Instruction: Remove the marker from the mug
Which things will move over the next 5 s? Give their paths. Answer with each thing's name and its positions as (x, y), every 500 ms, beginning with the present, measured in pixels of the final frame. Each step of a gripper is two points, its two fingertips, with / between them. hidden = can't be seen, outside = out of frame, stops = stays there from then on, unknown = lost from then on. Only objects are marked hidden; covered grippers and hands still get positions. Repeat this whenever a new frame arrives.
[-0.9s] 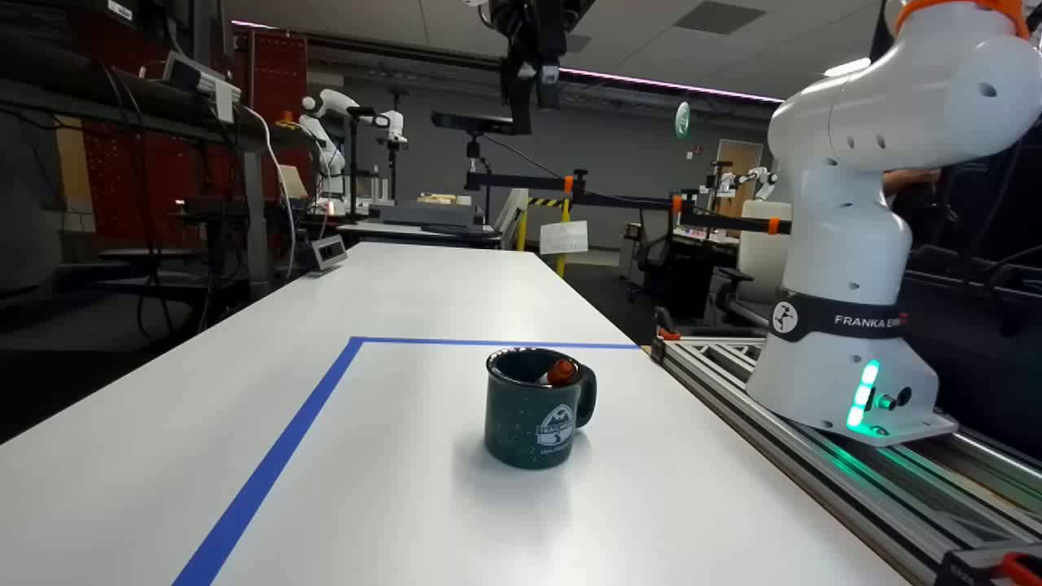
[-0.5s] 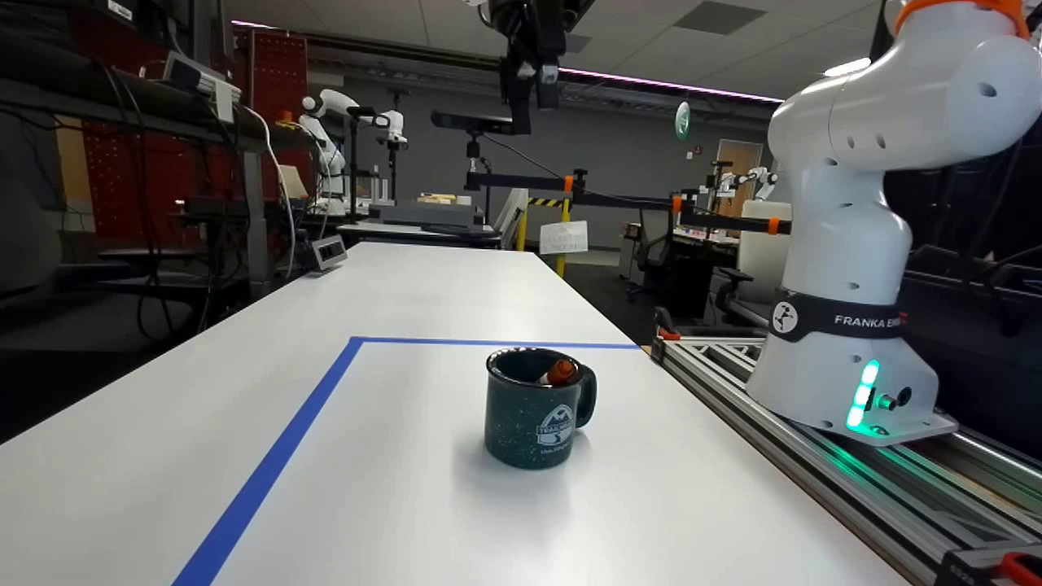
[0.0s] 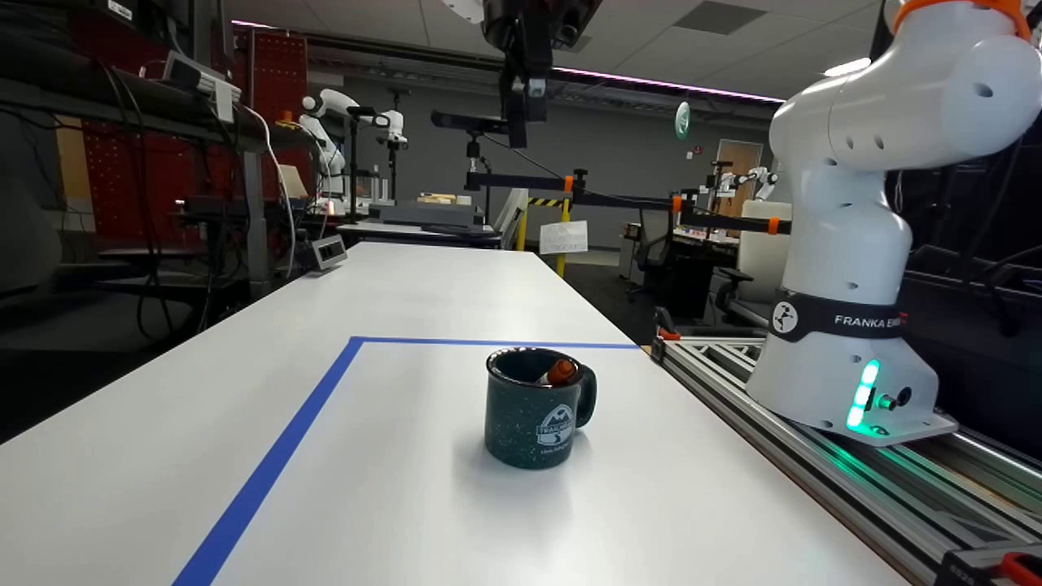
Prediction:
gripper: (519, 150)/(537, 127) (539, 219)/(531, 193) (552, 284)/(515, 256) (543, 312)/(487, 285) (553, 320)/(497, 302) (568, 337)/(513, 330) (575, 342)/(521, 341) (585, 348)/(531, 354) (591, 343)/(537, 356) (574, 350)/(540, 358) (567, 363)/(543, 371)

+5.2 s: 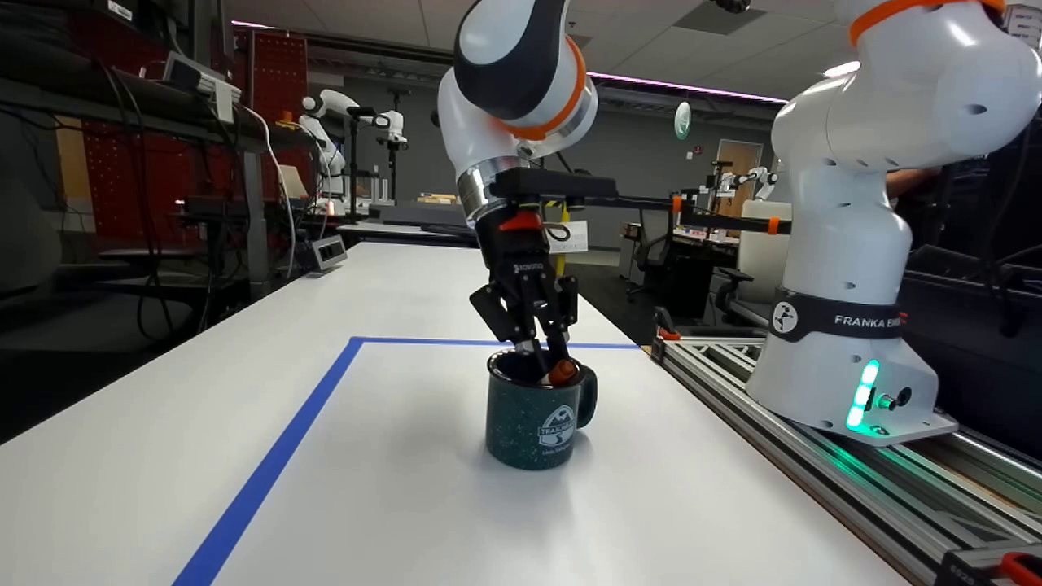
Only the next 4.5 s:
red-capped marker: (537, 400) (540, 386) (542, 372) (529, 341) (485, 297) (449, 321) (444, 367) (430, 386) (432, 390) (433, 394)
gripper: (565, 369)/(543, 376) (564, 379)/(544, 387) (562, 388)/(550, 394) (561, 339)/(548, 343) (494, 293)/(479, 293) (460, 330)/(445, 329) (456, 378)/(442, 379) (456, 393)/(428, 394) (498, 361)/(439, 377) (474, 291)/(419, 307)

